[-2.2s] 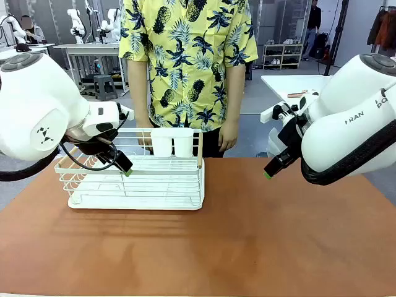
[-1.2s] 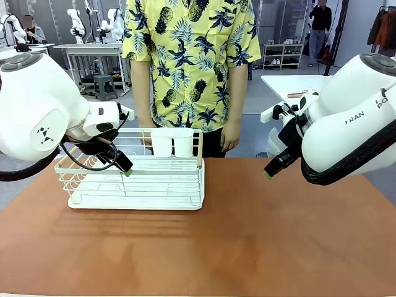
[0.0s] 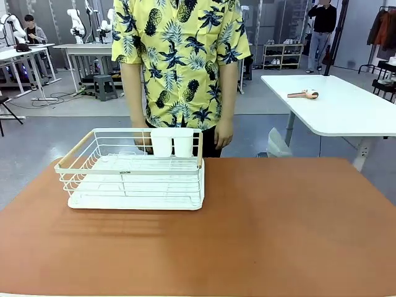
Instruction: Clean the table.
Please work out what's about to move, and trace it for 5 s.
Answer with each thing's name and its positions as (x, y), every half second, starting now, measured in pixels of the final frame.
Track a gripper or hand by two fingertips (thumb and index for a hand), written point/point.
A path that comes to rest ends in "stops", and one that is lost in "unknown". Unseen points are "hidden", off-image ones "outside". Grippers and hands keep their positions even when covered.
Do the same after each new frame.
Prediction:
lint roller with peach handle: (305, 94) (305, 94) (305, 94) (306, 92) (296, 85) (220, 83) (171, 79) (159, 82) (139, 87) (119, 93) (102, 97)
hand on the left: (152, 147)/(148, 153) (152, 150)/(148, 156) (181, 143)/(178, 150) (227, 135)/(223, 142) (216, 128)/(212, 134) (205, 97)/(206, 105) (172, 68)/(175, 79) (158, 79)/(165, 89) (139, 83)/(144, 94) (121, 87)/(123, 98) (105, 90)/(106, 102)
hand on the right: (215, 144)/(217, 149) (217, 132)/(218, 139) (258, 105)/(264, 110) (287, 90)/(292, 92) (292, 87)/(290, 93) (226, 80)/(225, 89) (177, 73)/(174, 80) (163, 77)/(161, 84) (191, 105)/(190, 112) (218, 134)/(218, 140) (234, 150)/(234, 157)

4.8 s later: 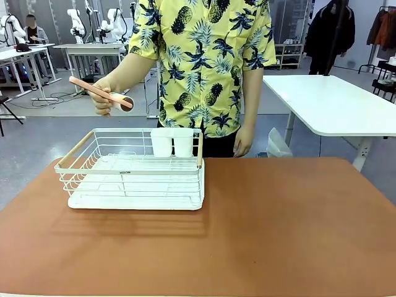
lint roller with peach handle: (106, 97) (96, 98) (86, 100) (77, 101) (76, 101) (79, 104) (79, 104) (78, 102) stops
hand on the left: (110, 90)/(110, 101) (99, 91)/(100, 103) (89, 93)/(90, 104) (80, 95)/(82, 106) (78, 95)/(81, 107) (81, 97)/(84, 109) (81, 98)/(84, 110) (79, 96)/(82, 108) (73, 94)/(78, 111) (93, 115)/(97, 129) (117, 144)/(119, 151)
hand on the right: (235, 150)/(235, 157) (233, 150)/(233, 157) (231, 150)/(230, 157) (229, 150)/(228, 157) (227, 150)/(226, 157) (227, 150)/(225, 157) (227, 150)/(226, 157) (227, 150)/(226, 157) (227, 150)/(226, 157) (224, 150)/(224, 157) (220, 149)/(220, 156)
robot's left gripper: outside outside (12, 56)/(8, 93) (36, 65)/(33, 100) (50, 71)/(44, 106) (56, 78)/(50, 107) (59, 86)/(55, 102) (59, 95)/(59, 95) (59, 93)/(59, 97) stops

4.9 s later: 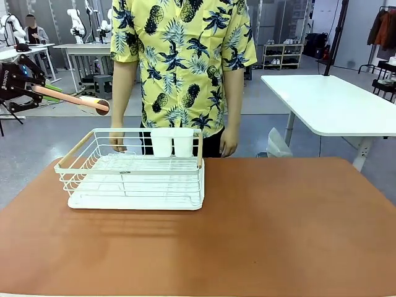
white wire dish rack: (132, 170) (132, 170) (147, 160) (164, 149) (185, 135) (205, 114) (202, 111) (176, 105) (168, 105) (180, 105) (196, 105)
lint roller with peach handle: (77, 101) (77, 101) (77, 101) (77, 101) (77, 101) (77, 101) (76, 97) (85, 111) (91, 129) (95, 140) (100, 150)
hand on the left: (123, 145)/(125, 150) (92, 143)/(95, 151) (98, 135)/(103, 145) (113, 126)/(120, 136) (131, 114)/(140, 126) (147, 98)/(158, 112) (145, 95)/(156, 110) (125, 91)/(135, 107) (119, 90)/(129, 106) (131, 90)/(140, 106) (146, 90)/(154, 106)
hand on the right: (221, 150)/(222, 157) (216, 147)/(214, 153) (223, 138)/(218, 144) (234, 127)/(224, 134) (247, 116)/(235, 124) (265, 97)/(254, 108) (259, 94)/(248, 108) (230, 89)/(221, 103) (220, 91)/(213, 104) (230, 92)/(223, 106) (244, 92)/(235, 107)
robot's left gripper: (60, 91)/(58, 99) (60, 91)/(58, 99) (60, 91)/(58, 99) (60, 91)/(58, 99) (60, 91)/(58, 99) (60, 91)/(58, 99) (59, 83)/(56, 90) (70, 92)/(65, 97) (79, 118)/(75, 122) (82, 114)/(78, 118) (88, 137)/(84, 141)

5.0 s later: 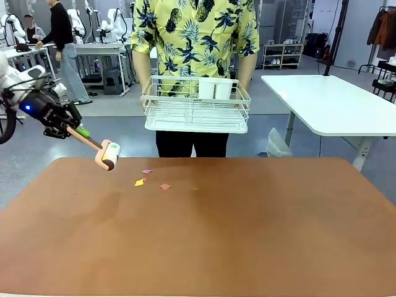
white wire dish rack: (196, 105) (192, 105) (187, 106) (185, 106) (186, 106) (189, 104) (193, 103) (194, 106) (187, 108) stops
lint roller with peach handle: (100, 150) (106, 158) (112, 166) (115, 171) (129, 171) (161, 173) (182, 172) (168, 139) (118, 130) (98, 133) (95, 140)
red paper scrap: (165, 186) (165, 186) (165, 186) (165, 186) (165, 186) (178, 183) (190, 176) (178, 143) (128, 136) (107, 139) (104, 146)
hand on the left: (146, 90)/(154, 106) (141, 91)/(149, 106) (136, 91)/(144, 105) (134, 91)/(142, 106) (136, 91)/(144, 105) (139, 89)/(147, 103) (142, 88)/(150, 103) (143, 91)/(151, 106) (136, 90)/(144, 106) (134, 92)/(142, 108) (136, 94)/(143, 110)
hand on the right: (244, 92)/(235, 107) (241, 91)/(233, 106) (238, 91)/(230, 105) (236, 91)/(230, 105) (238, 91)/(231, 106) (240, 89)/(233, 103) (243, 88)/(235, 102) (244, 93)/(236, 107) (240, 97)/(234, 111) stops
robot's left gripper: (88, 137)/(84, 141) (93, 153)/(89, 157) (102, 154)/(99, 157) (105, 158)/(101, 161) (114, 158)/(111, 162) (156, 159)/(152, 162) (175, 159)/(170, 162) (163, 122)/(159, 126) (109, 112)/(104, 116) (80, 121)/(76, 124) (82, 121)/(78, 124)

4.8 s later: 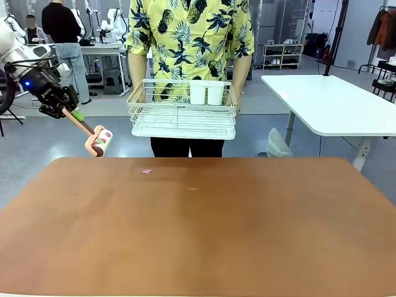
white wire dish rack: (183, 110) (190, 109) (193, 108) (193, 108) (195, 109) (197, 110) (194, 111) (189, 111) (177, 110) (168, 109) (177, 109)
lint roller with peach handle: (92, 135) (100, 147) (104, 155) (106, 160) (119, 164) (144, 165) (172, 163) (170, 148) (111, 118) (51, 105) (34, 106)
yellow paper scrap: hidden hidden hidden hidden hidden (155, 176) (181, 171) (179, 159) (117, 135) (54, 124) (37, 126)
red paper scrap: (101, 141) (108, 152) (111, 160) (113, 164) (118, 169) hidden hidden hidden hidden hidden hidden
hand on the left: (134, 93)/(141, 110) (139, 94)/(146, 110) (142, 94)/(149, 110) (143, 93)/(150, 110) (146, 94)/(152, 110) (149, 95)/(155, 110) (147, 95)/(153, 110) (142, 96)/(149, 111) (129, 94)/(136, 110) (118, 95)/(126, 111) (123, 97)/(130, 113)
hand on the right: (236, 100)/(231, 113) (242, 97)/(235, 111) (245, 95)/(237, 109) (244, 94)/(236, 108) (245, 96)/(237, 110) (247, 98)/(239, 111) (245, 101)/(238, 114) (241, 100)/(235, 114) (232, 99)/(227, 115) (222, 97)/(218, 113) (226, 91)/(220, 106)
robot's left gripper: (82, 120)/(78, 123) (93, 127)/(89, 130) (96, 141)/(92, 144) (98, 145)/(94, 148) (108, 150)/(104, 153) (137, 153)/(133, 156) (166, 153)/(161, 155) (163, 132)/(158, 135) (106, 89)/(100, 89) (27, 84)/(20, 83) (32, 86)/(25, 85)

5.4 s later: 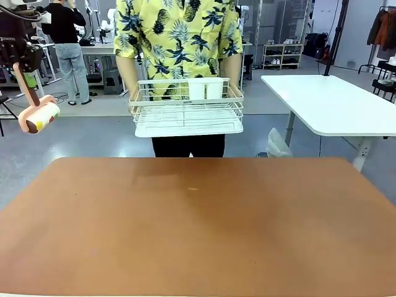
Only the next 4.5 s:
white wire dish rack: (187, 108) (228, 105) (288, 91) (241, 120) (194, 148) (186, 160) (187, 167) (188, 171) stops
lint roller with peach handle: (36, 106) (36, 106) (36, 106) (36, 106) (36, 106) (36, 106) (36, 106) (41, 107) (53, 108) (66, 110)
hand on the left: (133, 95)/(140, 111) (174, 100)/(175, 119) (270, 97)/(269, 115) (204, 115)/(207, 130) (139, 132)/(145, 145) (138, 135)/(143, 146) (153, 134)/(156, 143) (159, 133)/(160, 140) (150, 131)/(148, 139) (140, 130)/(137, 137)
hand on the right: (238, 90)/(231, 105) (264, 85)/(260, 103) (286, 79)/(277, 90) (270, 106)/(263, 118) (254, 132)/(248, 145) (252, 139)/(249, 150) (254, 141)/(253, 149) (248, 141)/(248, 147) (231, 137)/(231, 144) (214, 133)/(213, 140)
robot's left gripper: (32, 86)/(25, 84) (32, 85)/(25, 84) (32, 85)/(25, 84) (32, 85)/(25, 84) (32, 85)/(25, 84) (32, 85)/(25, 84) (32, 85)/(25, 84) (33, 86)/(26, 85) (59, 89)/(53, 90) (61, 92)/(58, 95)

